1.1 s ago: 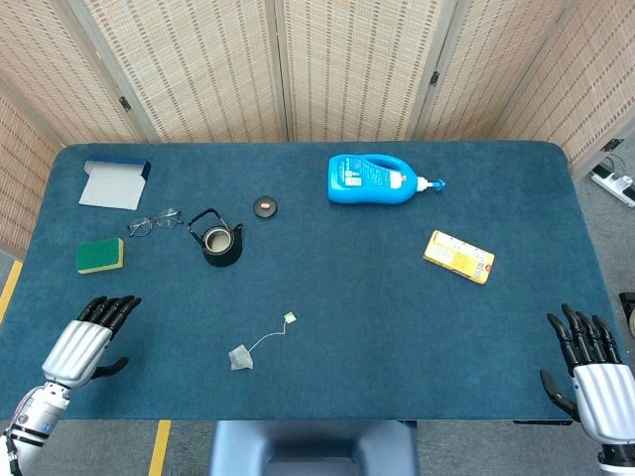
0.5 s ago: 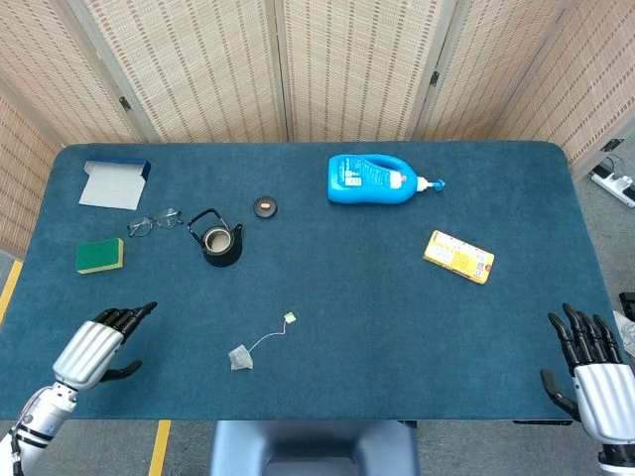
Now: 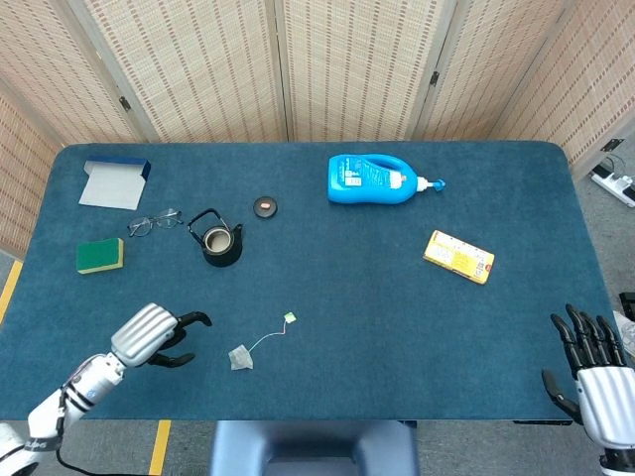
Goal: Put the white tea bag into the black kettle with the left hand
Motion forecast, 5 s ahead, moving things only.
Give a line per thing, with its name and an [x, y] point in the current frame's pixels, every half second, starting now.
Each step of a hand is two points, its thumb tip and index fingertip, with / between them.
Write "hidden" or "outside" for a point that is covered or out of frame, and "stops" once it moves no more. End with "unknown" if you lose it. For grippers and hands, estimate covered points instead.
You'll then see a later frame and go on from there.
white tea bag: [244, 355] [244, 355] [244, 355] [244, 355] [244, 355] [244, 355] [244, 353] [244, 346] [277, 257] [256, 235] [240, 220]
left hand: [193, 356]/[210, 324] [246, 348]/[259, 329] [272, 329]/[284, 314] [282, 319]/[291, 305] [287, 321]/[293, 311] [292, 322]/[295, 316] [289, 319]/[292, 313] [283, 299]/[285, 294] [263, 253]/[265, 247] [241, 217]/[242, 211] [224, 195]/[226, 189]
right hand: [545, 372]/[554, 315] [546, 389]/[554, 335] [542, 396]/[548, 342] [543, 400]/[549, 347] [547, 405]/[556, 352] [550, 408]/[559, 357] [548, 407]/[557, 356] [547, 406]/[555, 354] [554, 396]/[565, 341] [556, 374]/[568, 318] [550, 356]/[559, 297]

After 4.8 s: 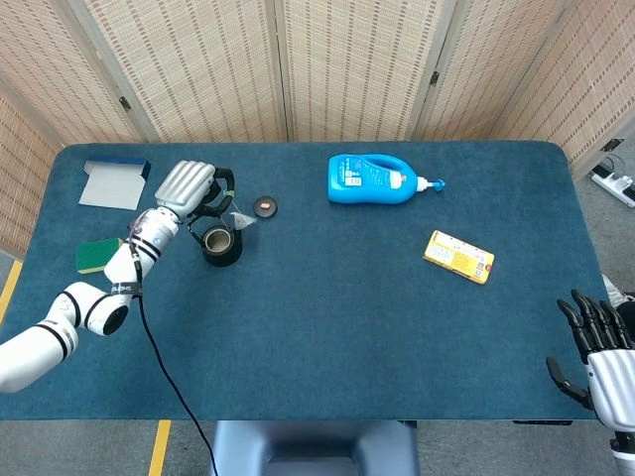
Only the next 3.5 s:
white tea bag: [243, 220] [236, 221] [224, 223] [220, 227] [220, 235] [219, 242] stops
left hand: [229, 197]/[231, 191] [217, 192]/[219, 186] [210, 187]/[212, 181] [204, 198]/[206, 192] [206, 234]/[209, 228] [210, 267]/[213, 261] [206, 295]/[219, 243] [161, 324]/[167, 259]
right hand: [550, 359]/[559, 300] [550, 351]/[559, 292] [548, 347]/[558, 289] [546, 347]/[555, 289] [541, 351]/[548, 294] [537, 355]/[543, 298] [536, 359]/[541, 303] [537, 360]/[541, 303]

